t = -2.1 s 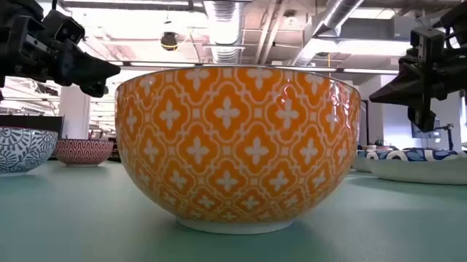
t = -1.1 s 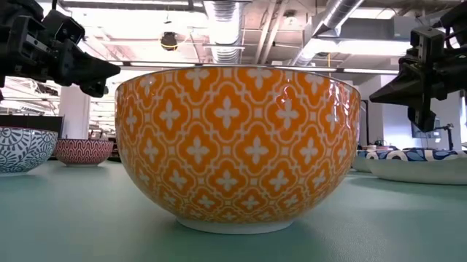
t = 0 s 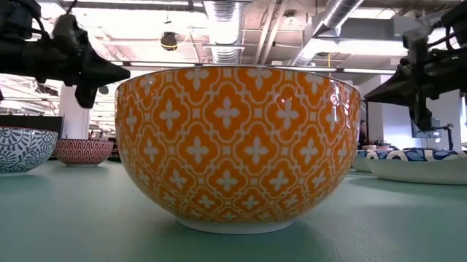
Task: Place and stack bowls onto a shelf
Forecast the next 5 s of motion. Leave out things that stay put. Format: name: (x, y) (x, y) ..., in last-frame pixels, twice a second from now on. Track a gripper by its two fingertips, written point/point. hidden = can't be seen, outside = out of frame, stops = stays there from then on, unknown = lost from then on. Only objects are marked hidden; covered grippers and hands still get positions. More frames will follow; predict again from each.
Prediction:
robot's left gripper: (130, 75)/(130, 75) (129, 81)/(129, 80) (130, 80)/(130, 78) (135, 65)/(136, 52) (165, 56)/(168, 45) (168, 77)/(173, 67) (176, 86)/(183, 76) (182, 91)/(189, 82) (194, 87)/(201, 77) (193, 87)/(200, 77) (196, 82)/(203, 73)
robot's right gripper: (364, 95)/(364, 97) (365, 101)/(365, 102) (359, 86)/(359, 88) (340, 62)/(341, 68) (316, 69)/(322, 78) (347, 107)/(359, 112) (360, 110)/(371, 113) (395, 133)/(406, 133) (422, 161)/(439, 161) (411, 167)/(427, 168) (416, 160)/(418, 160)

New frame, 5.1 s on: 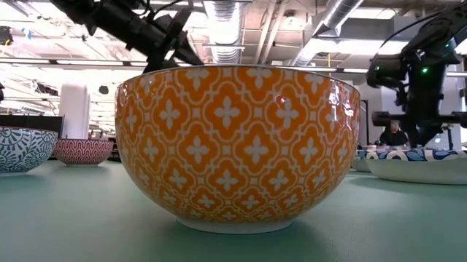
small white dish with blue patterned rim: (378, 161) (359, 111) (350, 87) (334, 70) (320, 56) (305, 43) (290, 31) (282, 31) (285, 33) (279, 31) (267, 50)
robot's left gripper: (199, 75)/(206, 66) (231, 65)/(239, 58) (238, 64)/(247, 57) (246, 51)/(254, 43) (250, 39)/(262, 26) (255, 25)/(266, 13) (254, 26)/(266, 14) (256, 26)/(266, 15) (254, 28)/(260, 21) (234, 30)/(245, 26) (237, 44)/(238, 44)
robot's right gripper: (413, 155)/(414, 155) (385, 101)/(386, 101) (373, 76)/(373, 76) (345, 49)/(346, 49) (327, 35)/(327, 35) (319, 11)/(320, 11) (313, 13)/(313, 13) (305, 9)/(305, 9) (307, 11)/(307, 12) (303, 13)/(303, 13) (303, 19)/(305, 22)

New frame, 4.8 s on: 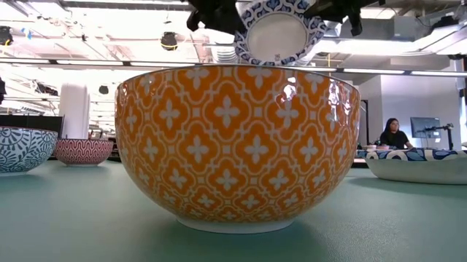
small white dish with blue patterned rim: (280, 33) (247, 75) hidden hidden hidden hidden hidden hidden hidden hidden hidden
white dish with blue patterned rim: (426, 167) (426, 167) (426, 167) (426, 167) (426, 167) (426, 167) (426, 167) (422, 163) (403, 147) (383, 131) (343, 93)
robot's left gripper: (239, 34)/(243, 33) (222, 69)/(222, 69) (238, 112)/(238, 112) (245, 125)/(245, 125) (238, 128)/(246, 121) (235, 78)/(242, 72) (248, 47)/(255, 40) (236, 55)/(243, 48) (222, 63)/(228, 56) (250, 48)/(255, 37) (270, 38)/(276, 27)
robot's right gripper: (303, 13)/(303, 14) (308, 25)/(315, 32) (314, 30)/(322, 37) (317, 37)/(325, 43) (319, 42)/(327, 51) (345, 68)/(354, 75) (395, 120)/(408, 125) (411, 150)/(422, 149) (420, 169)/(425, 168) (390, 133)/(390, 133) (348, 84)/(348, 84)

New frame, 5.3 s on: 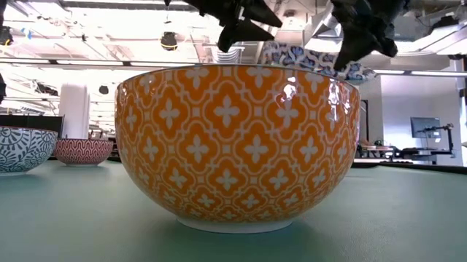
white dish with blue patterned rim: (316, 67) (294, 62) hidden hidden hidden hidden hidden hidden hidden hidden hidden
robot's left gripper: (273, 38)/(279, 27) (259, 57)/(262, 54) (248, 68)/(249, 67) (251, 106)/(251, 106) (248, 113)/(251, 111) (243, 115)/(251, 111) (239, 100)/(246, 96) (224, 91)/(230, 88) (209, 73)/(214, 71) (195, 79)/(198, 76) (191, 57)/(195, 49)
robot's right gripper: (332, 69)/(333, 69) (315, 54)/(316, 55) (319, 39)/(327, 49) (327, 35)/(335, 44) (328, 48)/(337, 55) (328, 49)/(337, 56) (328, 48)/(337, 56) (370, 75)/(378, 82) (392, 107)/(405, 114) (432, 117)/(451, 125) outside

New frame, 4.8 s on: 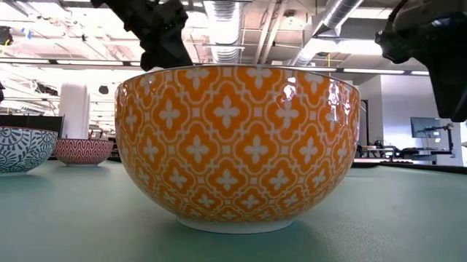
white dish with blue patterned rim: hidden hidden hidden hidden hidden (341, 80) (309, 81) (292, 72) (276, 84) hidden hidden
robot's left gripper: (189, 73)/(193, 67) (193, 35)/(197, 23) (173, 10)/outside (180, 31)/(187, 13) (188, 33)/(195, 16) (213, 22)/(218, 5) (243, 28)/(251, 12) (258, 54)/(262, 48) (256, 70)/(256, 70) (240, 76)/(240, 76) (245, 99)/(247, 98)
robot's right gripper: (451, 121)/(464, 125) outside outside outside outside (366, 74)/(366, 75) (318, 73)/(318, 73) (308, 66)/(308, 66) (304, 43)/(308, 49) (327, 25)/(335, 32) (327, 23)/(336, 31)

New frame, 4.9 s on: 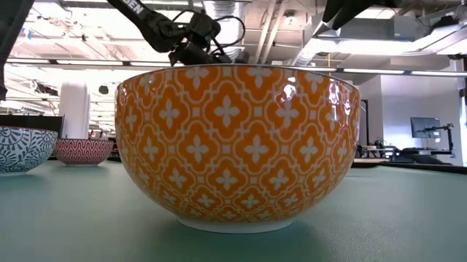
robot's left gripper: (246, 99)/(247, 98) (238, 103)/(248, 95) (237, 116)/(248, 111) (247, 91)/(257, 85) (238, 124)/(249, 118) (229, 78)/(238, 69) (204, 44)/(211, 33) (186, 69)/(195, 58) (184, 68)/(192, 56) (188, 67)/(196, 54) (199, 62)/(205, 49)
robot's right gripper: (326, 24)/(335, 31) (324, 24)/(333, 31) (324, 21)/(333, 29) (323, 20)/(332, 29) (321, 19)/(329, 27) (318, 41)/(327, 48) (308, 91)/(319, 99) (290, 153)/(300, 159) (290, 155)/(301, 161) (283, 155)/(284, 155) (245, 81)/(245, 82)

